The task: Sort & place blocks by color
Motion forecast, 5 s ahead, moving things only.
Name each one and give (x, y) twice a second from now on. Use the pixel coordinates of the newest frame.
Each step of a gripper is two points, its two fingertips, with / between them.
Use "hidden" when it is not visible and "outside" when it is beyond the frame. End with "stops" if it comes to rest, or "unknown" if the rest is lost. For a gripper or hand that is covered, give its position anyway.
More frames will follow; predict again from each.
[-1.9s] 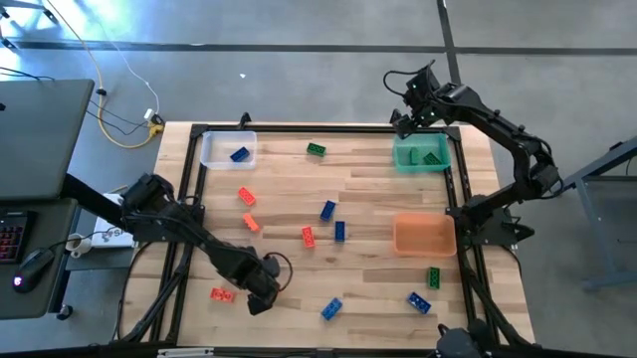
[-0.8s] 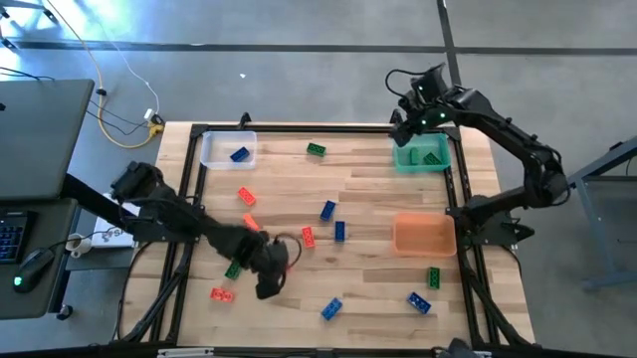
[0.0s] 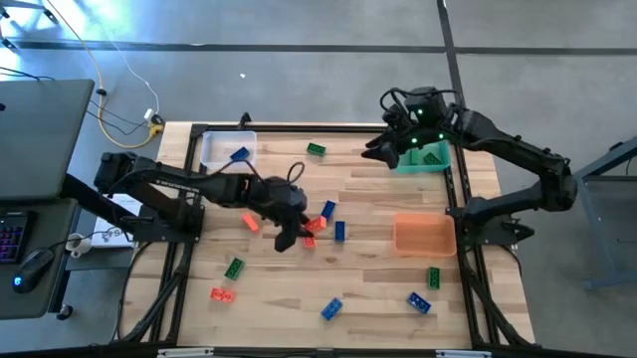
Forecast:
red toy block: (316, 225) (321, 200) (323, 183) (323, 175) (323, 166) (323, 166) (330, 172) (345, 182) hidden hidden hidden
robot's left gripper: (313, 226)/(313, 233) (323, 201)/(321, 208) (326, 183)/(324, 189) (327, 175)/(325, 181) (326, 174)/(324, 180) (326, 176)/(324, 182) (327, 173)/(323, 187) (321, 175)/(320, 188) (320, 167)/(322, 181) stops
robot's right gripper: (361, 154)/(365, 147) (344, 157)/(345, 149) (335, 156)/(338, 144) (319, 164)/(322, 150) (317, 172)/(321, 156) (311, 172)/(313, 165) (316, 174)/(319, 168) (345, 194)/(349, 189) (384, 214)/(389, 208) (414, 228)/(418, 222) (425, 232)/(429, 227)

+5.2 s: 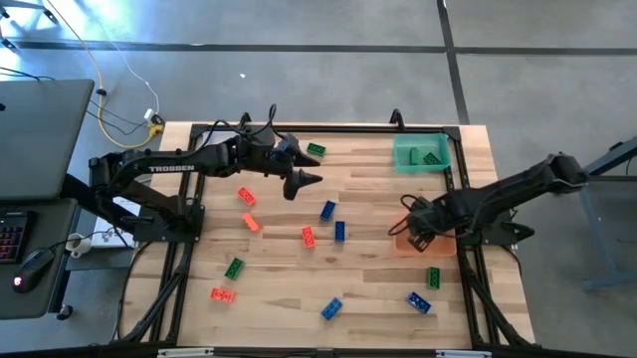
robot's left gripper: (320, 165)/(322, 178) (307, 181)/(312, 192) (283, 211)/(289, 225) (283, 211)/(294, 220) (283, 223)/(294, 231) (284, 227)/(293, 238) (277, 199)/(286, 214) (264, 191)/(274, 206) (262, 177)/(273, 190) (260, 170)/(272, 181) (260, 170)/(272, 180)
robot's right gripper: (421, 233)/(426, 229) (419, 237)/(424, 233) (419, 238)/(427, 231) (412, 239)/(420, 231) (396, 211)/(405, 202) (390, 205)/(399, 197) (372, 201)/(380, 196) (359, 171)/(363, 163) (358, 147)/(363, 135) (345, 146)/(348, 129) (336, 189)/(330, 173)

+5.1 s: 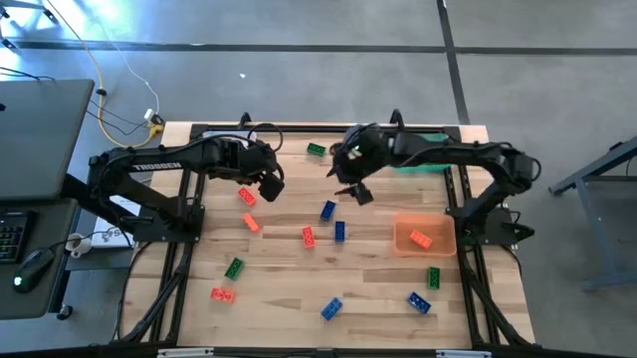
blue toy block: (327, 210) (327, 210) (327, 210) (327, 210) (327, 209) (325, 203) (323, 176) (323, 155) (322, 134) (319, 120) (315, 124)
robot's left gripper: (260, 170)/(272, 180) (260, 170)/(272, 180) (260, 170)/(273, 180) (261, 170)/(273, 180) (261, 168)/(273, 179) (262, 167)/(274, 178) (273, 150)/(283, 162) (283, 117)/(290, 135) (280, 94)/(288, 113) (295, 112)/(296, 133) (306, 117)/(305, 137)
robot's right gripper: (334, 194)/(327, 179) (333, 212)/(322, 200) (332, 216)/(320, 206) (334, 213)/(323, 203) (335, 210)/(329, 203) (333, 205)/(330, 199) (330, 182)/(329, 174) (327, 153)/(328, 145) (322, 131)/(324, 123) (318, 131)/(320, 123) (314, 133)/(316, 125)

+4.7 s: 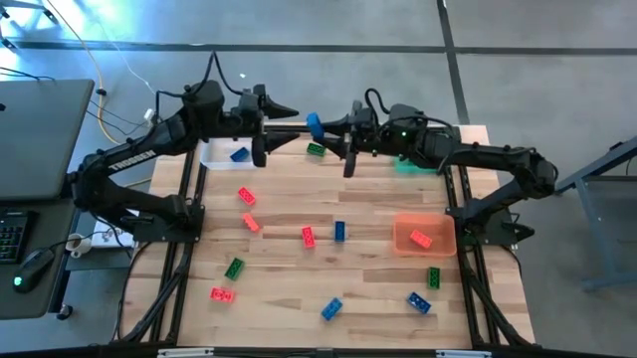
blue toy block: (315, 125) (315, 123) (315, 123) (316, 123) (315, 124) (297, 113) (264, 118) hidden (240, 144) (240, 151) (240, 152)
robot's left gripper: (299, 114)/(301, 134) (310, 116)/(309, 137) (317, 112)/(316, 133) (322, 116)/(321, 126) (320, 118)/(320, 127) (303, 110)/(304, 118) (266, 116)/(268, 123) (245, 126)/(250, 130) (242, 138)/(247, 142) (239, 144)/(245, 147) (236, 143)/(246, 149)
robot's right gripper: (314, 136)/(316, 128) (314, 134)/(316, 126) (314, 135)/(315, 128) (314, 136)/(316, 129) (313, 137)/(318, 122) (315, 135)/(322, 122) (316, 136)/(323, 122) (323, 120)/(332, 109) (334, 113)/(343, 103) (337, 111)/(346, 101) (329, 121)/(337, 111)

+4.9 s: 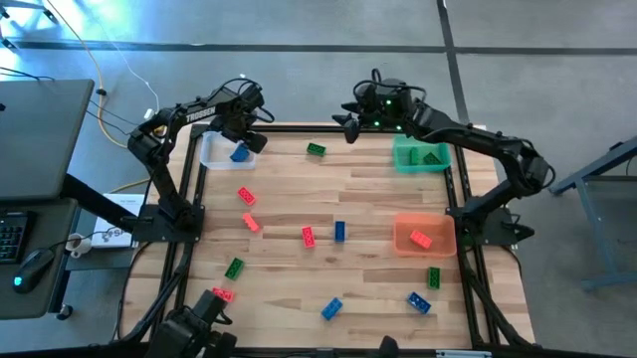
robot's right gripper: (332, 117)/(340, 107) (320, 124)/(327, 115) (313, 116)/(322, 107) (310, 131)/(316, 120) (313, 149)/(318, 137) (316, 157)/(320, 145) (315, 158)/(317, 152) (319, 151)/(321, 146) (326, 152)/(329, 147) (357, 166)/(360, 161) (393, 151)/(398, 148)

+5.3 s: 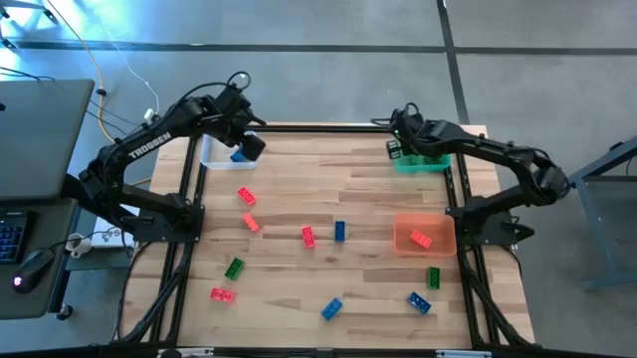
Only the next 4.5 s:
robot's left gripper: (246, 141)/(256, 148) (248, 146)/(260, 150) (248, 146)/(260, 150) (251, 149)/(262, 154) (244, 160)/(256, 163) (244, 166)/(258, 166) (244, 189)/(259, 185) (237, 210)/(251, 204) (239, 221)/(252, 215) (243, 225)/(256, 218)
robot's right gripper: (408, 143)/(414, 142) (413, 151)/(418, 150) (414, 154)/(419, 153) (407, 150)/(419, 150) (395, 131)/(407, 127) (393, 121)/(404, 114) (385, 118)/(396, 110) (382, 116)/(392, 108) stops

